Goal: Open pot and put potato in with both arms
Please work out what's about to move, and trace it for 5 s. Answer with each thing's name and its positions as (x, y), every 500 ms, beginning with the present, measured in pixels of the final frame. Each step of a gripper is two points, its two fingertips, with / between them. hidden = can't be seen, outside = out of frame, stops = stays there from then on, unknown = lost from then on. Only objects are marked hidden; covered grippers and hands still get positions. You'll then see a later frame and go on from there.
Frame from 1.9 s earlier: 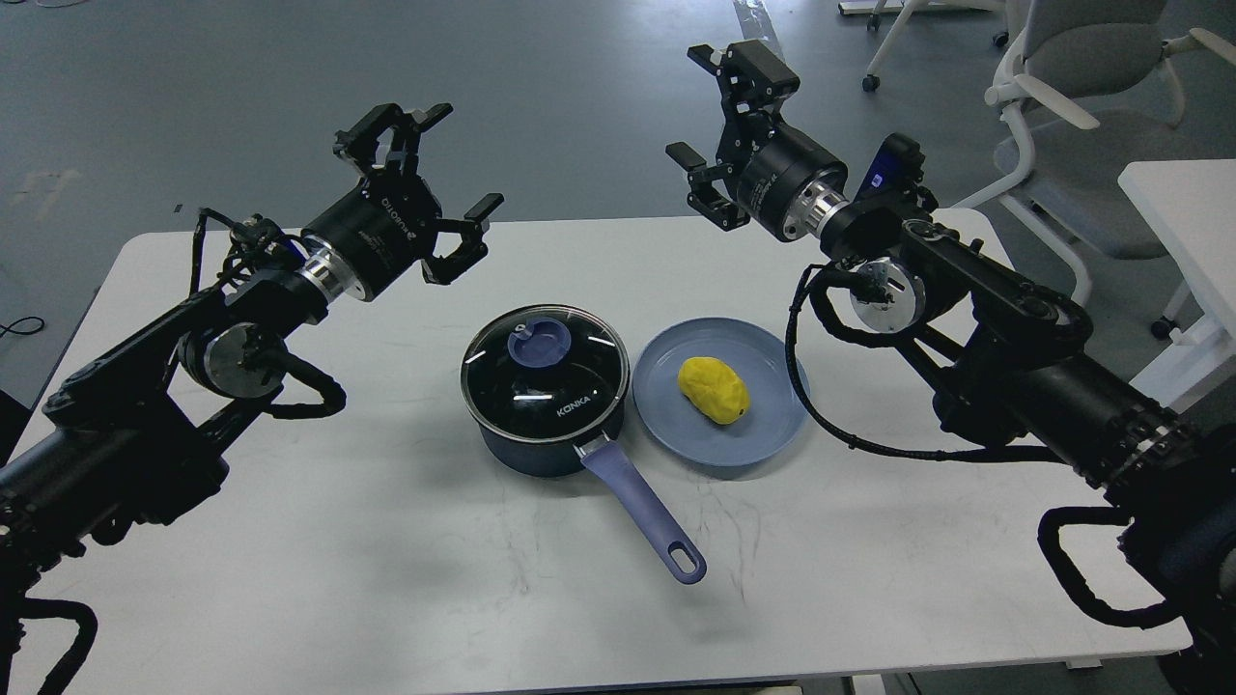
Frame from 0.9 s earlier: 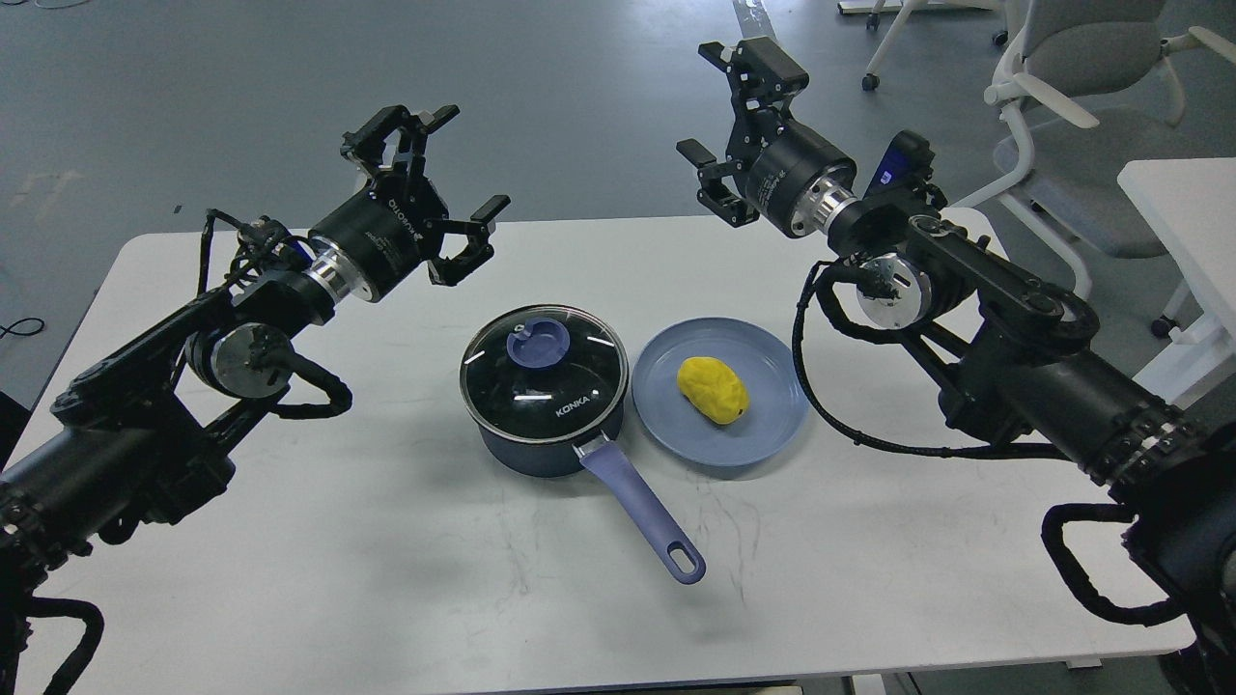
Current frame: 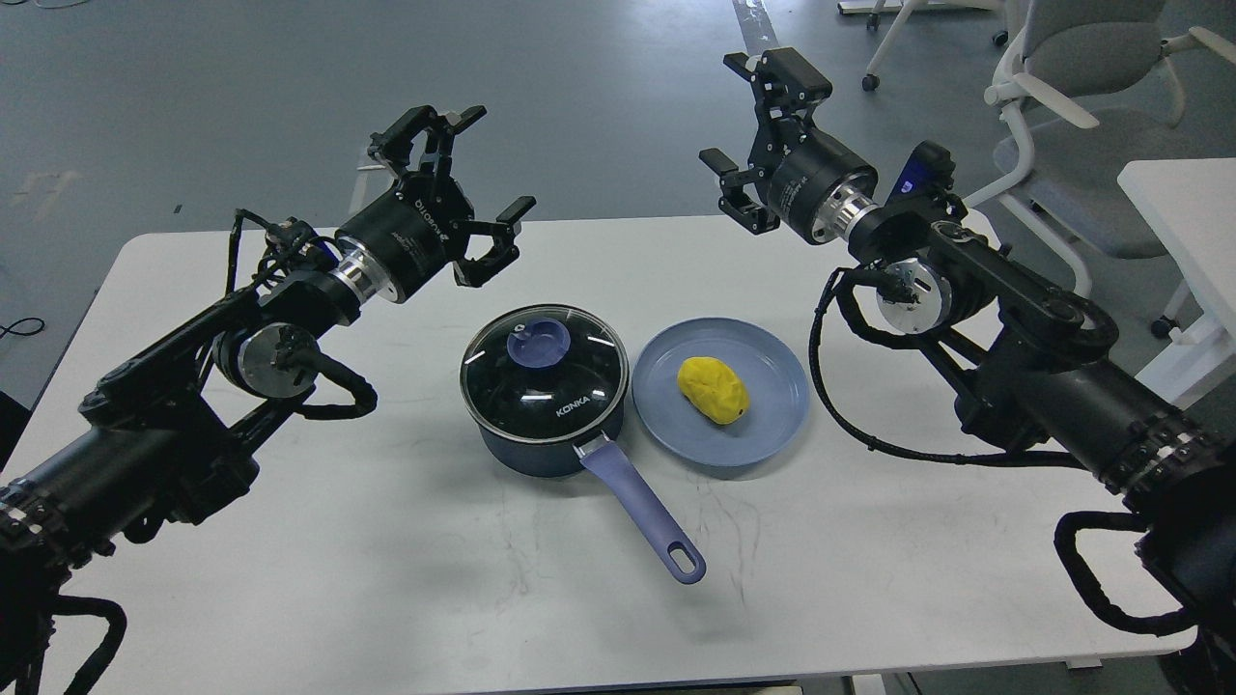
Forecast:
robot's left gripper: (467, 110)/(517, 191) (398, 82)/(430, 163) (439, 112)/(398, 122) (545, 286)/(495, 228) (574, 342)/(529, 281) (577, 359)/(533, 298) (580, 367)/(537, 307) (579, 367)/(538, 309) (583, 362)/(556, 324) (577, 362)/(559, 337) (570, 353)/(552, 327)
robot's right gripper: (731, 60)/(706, 148) (753, 73)/(726, 159) (806, 85)/(774, 168) (858, 116)/(829, 196) (857, 110)/(828, 191) (857, 110)/(828, 191) (868, 109)/(839, 190) (870, 111)/(842, 191) (871, 115)/(843, 195) (871, 119)/(843, 198) (865, 125)/(838, 204)

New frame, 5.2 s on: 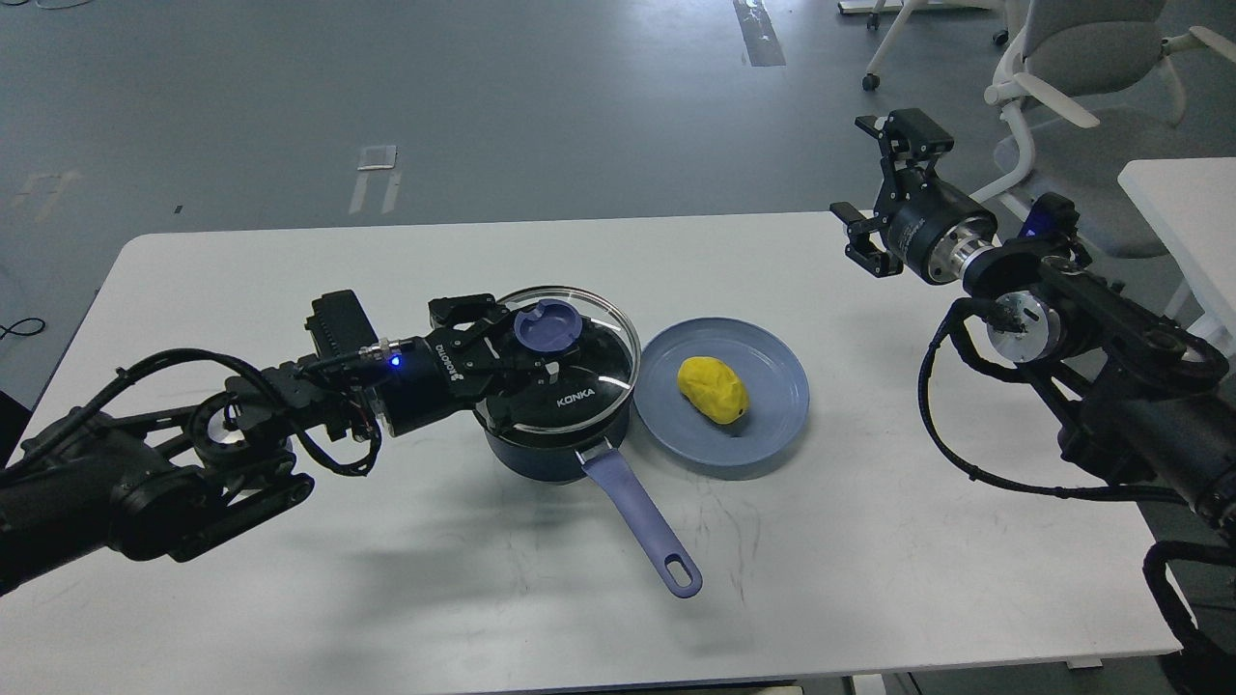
glass lid with blue knob: (558, 357) (444, 265) (300, 341) (250, 390) (272, 406) (312, 416) (323, 430) stops
robot's left gripper: (576, 344)/(558, 317) (462, 248)/(440, 222) (317, 314)/(292, 295) (250, 359)/(221, 348) (284, 377)/(257, 368) (337, 388)/(302, 376) (352, 412)/(292, 392) (346, 398)/(286, 377) (294, 301)/(229, 288) (237, 35)/(217, 93) (366, 26)/(401, 124)
robot's right gripper: (864, 123)/(838, 202) (865, 113)/(838, 193) (858, 116)/(832, 196) (846, 116)/(823, 196) (849, 123)/(828, 203) (850, 122)/(829, 202) (851, 124)/(830, 204) (852, 125)/(831, 205) (851, 123)/(830, 203) (832, 127)/(815, 207) (819, 115)/(806, 195)

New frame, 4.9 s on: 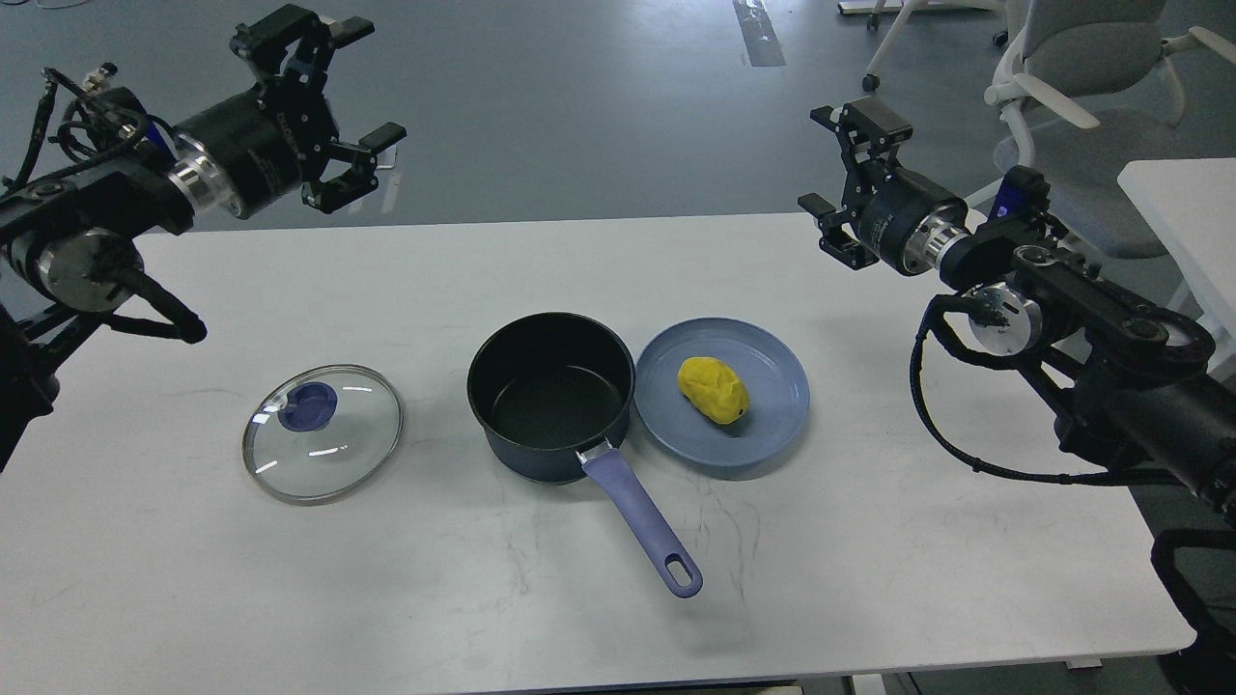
yellow potato: (713, 390) (713, 390) (713, 390) (713, 390) (710, 388) (659, 339) (598, 274) (528, 266) (523, 343) (527, 347) (558, 374)
robot's left gripper: (352, 17)/(387, 114) (392, 56)/(427, 151) (392, 86)/(427, 177) (371, 99)/(411, 188) (359, 108)/(401, 196) (370, 115)/(411, 202) (370, 117)/(411, 205) (359, 111)/(401, 199) (340, 114)/(385, 201) stops
robot's right gripper: (820, 114)/(806, 194) (798, 116)/(809, 183) (740, 261)/(792, 268) (684, 370)/(736, 352) (691, 389)/(711, 380) (704, 384)/(704, 384) (705, 187)/(705, 187) (528, 263)/(528, 263) (519, 341)/(519, 341) (507, 374)/(558, 321) (499, 320)/(558, 282)

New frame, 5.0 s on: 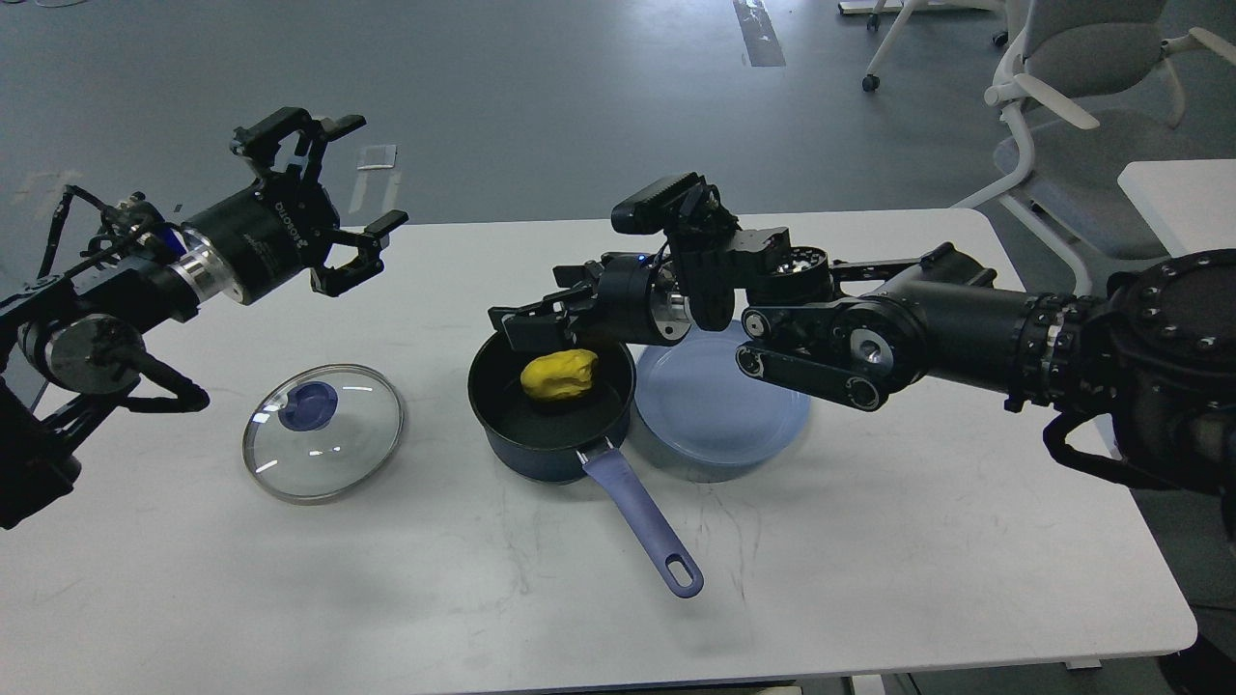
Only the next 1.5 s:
yellow potato: (558, 375) (560, 423) stops
robot's left gripper: (345, 115)/(390, 202) (339, 113)/(388, 199) (357, 129)/(406, 212) (367, 128)/(420, 210)
robot's right gripper: (498, 317)/(558, 280) (578, 74)/(616, 135) (678, 25)/(648, 120) (722, 32)/(682, 123)

